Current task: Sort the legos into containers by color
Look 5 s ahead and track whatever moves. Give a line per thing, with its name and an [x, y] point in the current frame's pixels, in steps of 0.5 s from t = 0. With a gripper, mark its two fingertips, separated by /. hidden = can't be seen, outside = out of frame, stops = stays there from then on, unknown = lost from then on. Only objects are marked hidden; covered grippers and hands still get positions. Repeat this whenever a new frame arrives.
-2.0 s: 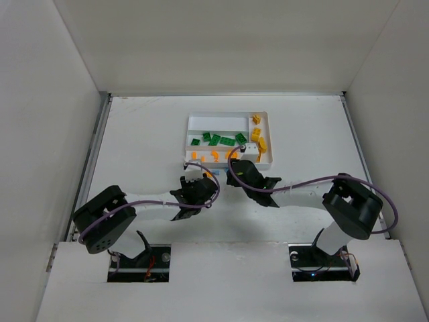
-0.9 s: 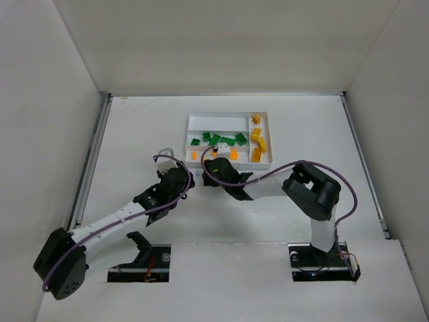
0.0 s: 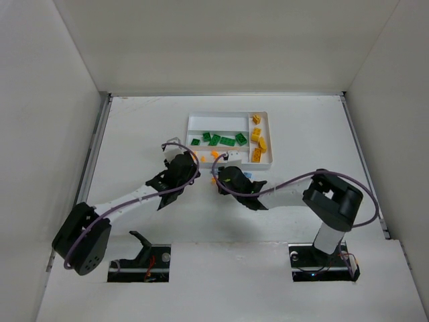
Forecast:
small curved orange lego: [215, 180] [223, 174] [224, 167] [225, 160] stops
small light blue lego: hidden [198, 173] hidden hidden hidden hidden hidden hidden hidden hidden [204, 122]
robot's left gripper: [187, 169]/[196, 166] [194, 155]/[203, 153] [188, 161]/[200, 157] [191, 180]/[203, 178] [193, 177]/[202, 176] [193, 174]/[200, 173] [194, 172]/[198, 172] [191, 161]/[195, 160] [200, 135]/[203, 134] [196, 128]/[204, 125] [198, 145]/[205, 143]
robot's right gripper: [218, 181]/[221, 181] [226, 175]/[229, 175] [232, 157]/[235, 157] [228, 155]/[237, 155] [242, 179]/[251, 180] [243, 178]/[254, 180] [241, 174]/[253, 175] [244, 173]/[251, 173] [245, 174]/[252, 175] [239, 174]/[246, 175] [231, 139]/[238, 140]

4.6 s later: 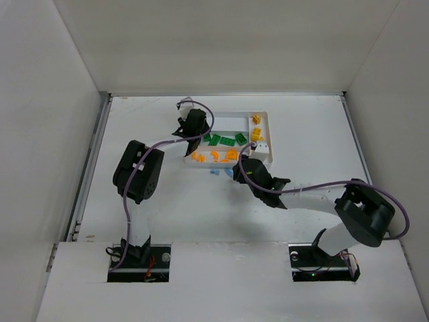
robot's left gripper: [196, 129]/[205, 125] [202, 156]/[209, 154] [203, 168]/[212, 166] [210, 171]/[221, 170] [211, 171]/[223, 170] [210, 170]/[222, 169] [212, 168]/[220, 168] [214, 171]/[220, 171] [214, 172]/[220, 172] [215, 173]/[219, 173] [201, 144]/[205, 143]
robot's right gripper: [235, 167]/[241, 167] [231, 132]/[237, 133] [233, 118]/[242, 119] [240, 134]/[250, 135] [240, 138]/[250, 139] [243, 143]/[253, 145] [244, 143]/[254, 145] [245, 148]/[255, 150] [241, 153]/[252, 154] [242, 161]/[246, 161] [231, 178]/[240, 178]

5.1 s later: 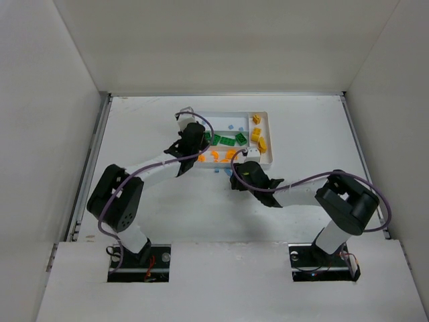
robot's left gripper: [200, 137]/[204, 136] [200, 123]/[204, 121] [194, 133]/[202, 129] [198, 155]/[207, 152] [203, 168]/[211, 166] [210, 175]/[217, 174] [210, 174]/[217, 173] [207, 173]/[214, 171] [207, 172]/[213, 171] [208, 173]/[214, 171] [201, 170]/[208, 168]
robot's right gripper: [231, 178]/[239, 178] [230, 179]/[239, 178] [228, 176]/[236, 175] [231, 174]/[233, 173] [234, 139]/[237, 139] [233, 127]/[240, 128] [240, 133]/[245, 133] [229, 137]/[236, 137] [227, 135]/[232, 135] stops

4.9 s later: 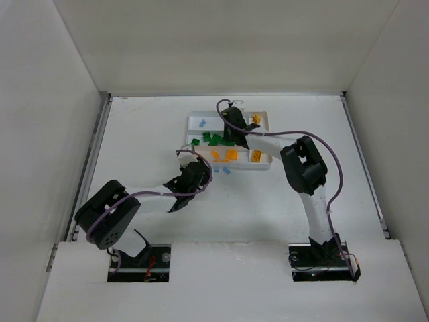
robot's left gripper: [203, 171]/[210, 169] [199, 170]/[205, 167] [195, 169]/[201, 166] [196, 169]/[202, 166] [194, 170]/[199, 167] [191, 170]/[196, 166] stops

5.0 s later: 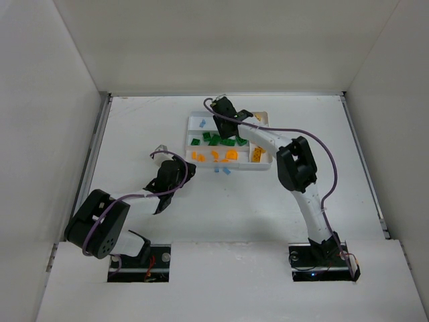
robot's left gripper: [189, 169]/[194, 165] [190, 169]/[195, 166] [191, 170]/[196, 166] [191, 170]/[196, 166] [192, 170]/[197, 166] [192, 170]/[197, 166] [192, 170]/[197, 167] [192, 171]/[198, 167] [201, 170]/[207, 168] [209, 170]/[217, 169] [212, 170]/[220, 169]
robot's right gripper: [226, 134]/[233, 132] [223, 137]/[228, 134] [226, 137]/[229, 135] [226, 137]/[230, 136] [227, 133]/[233, 132] [228, 136]/[235, 134] [229, 135]/[233, 134] [231, 136]/[234, 135] [231, 117]/[238, 116] [244, 134]/[250, 134] [242, 176]/[250, 176]

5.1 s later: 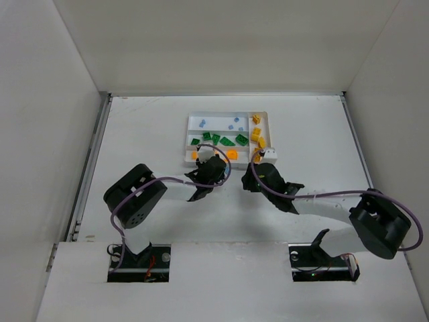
robot's left gripper: [213, 170]/[220, 168] [215, 167]/[219, 167] [210, 137]/[214, 136] [210, 120]/[214, 118] [201, 130]/[210, 126] [175, 156]/[184, 151] [171, 160]/[179, 155] [170, 160]/[178, 154] stops
robot's right gripper: [242, 178]/[250, 178] [242, 184]/[250, 184] [240, 184]/[248, 184] [233, 188]/[242, 187] [231, 180]/[240, 178] [229, 174]/[238, 171] [225, 170]/[230, 168] [224, 171]/[226, 170] [225, 107]/[228, 107] [224, 120]/[234, 120] [253, 114]/[274, 118]

